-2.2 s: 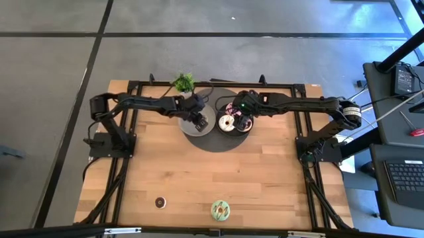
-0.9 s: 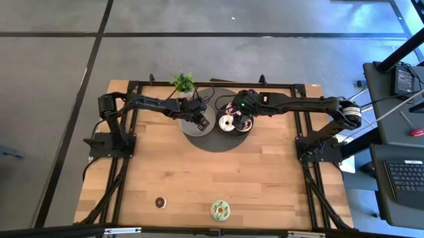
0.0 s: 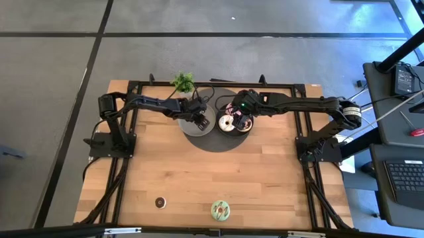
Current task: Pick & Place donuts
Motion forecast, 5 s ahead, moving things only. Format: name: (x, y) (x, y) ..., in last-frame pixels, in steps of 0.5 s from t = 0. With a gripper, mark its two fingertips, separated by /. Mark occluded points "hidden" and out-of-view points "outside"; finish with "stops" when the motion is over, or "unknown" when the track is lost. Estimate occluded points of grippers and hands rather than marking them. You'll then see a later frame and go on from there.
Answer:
small dark chocolate donut: (160, 202) (160, 202) (160, 202) (160, 202) (160, 202) (160, 202) (169, 184) (187, 141) (194, 120) (193, 123) (193, 125)
robot's left gripper: (199, 116)/(202, 118) (200, 126)/(201, 129) (166, 175)/(166, 180) (162, 196)/(161, 201) (162, 197)/(161, 202) (162, 198)/(161, 203) (165, 191)/(165, 192) (188, 132)/(189, 132) (194, 118)/(194, 118) (193, 123)/(193, 123) (192, 123)/(193, 124)

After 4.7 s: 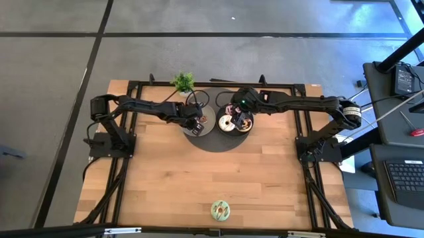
robot's left gripper: (193, 123)/(193, 124) (192, 123)/(193, 124) (190, 122)/(193, 124) (189, 122)/(192, 124) (197, 119)/(200, 122) (191, 139)/(192, 143) (187, 165)/(186, 169) (184, 167)/(183, 172) (184, 167)/(183, 172) (176, 145)/(175, 150) (177, 127)/(176, 132)
robot's right gripper: (231, 112)/(237, 102) (231, 112)/(237, 102) (231, 112)/(237, 102) (231, 112)/(237, 102) (229, 120)/(233, 109) (227, 159)/(223, 146) (223, 196)/(221, 182) (218, 212)/(217, 198) (219, 211)/(219, 198) (220, 209)/(221, 196) (219, 207)/(221, 196)

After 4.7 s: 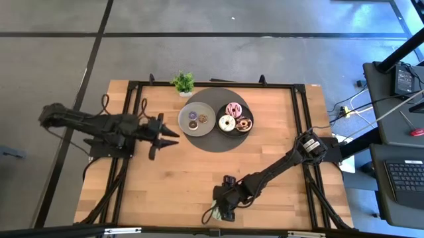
large green iced donut: (220, 210) (220, 208) (220, 200) (221, 182) (225, 154) (234, 111) (237, 115) stops
robot's left gripper: (179, 137)/(178, 142) (175, 131)/(173, 136) (167, 130)/(167, 134) (165, 130)/(165, 134) (165, 125)/(165, 128) (165, 124)/(165, 128) (163, 117)/(164, 121) stops
robot's right gripper: (219, 208)/(221, 195) (220, 206)/(221, 197) (219, 204)/(221, 198) (216, 197)/(217, 193) (227, 144)/(228, 140) (237, 112)/(238, 109) (237, 114)/(238, 110) (234, 115)/(235, 111) (234, 117)/(235, 114) (234, 115)/(235, 112) (234, 115)/(236, 110)

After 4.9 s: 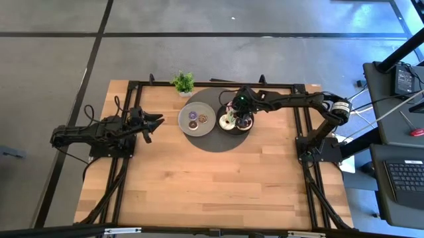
robot's left gripper: (163, 116)/(164, 119) (163, 116)/(164, 119) (164, 118)/(165, 121) (165, 128)/(164, 132) (167, 129)/(167, 133) (168, 128)/(168, 132) (168, 125)/(168, 129) stops
robot's right gripper: (234, 114)/(235, 111) (234, 112)/(236, 105) (231, 114)/(233, 107) (249, 143)/(248, 134) (259, 149)/(256, 141) (265, 145)/(262, 136) (267, 137)/(266, 128) stops

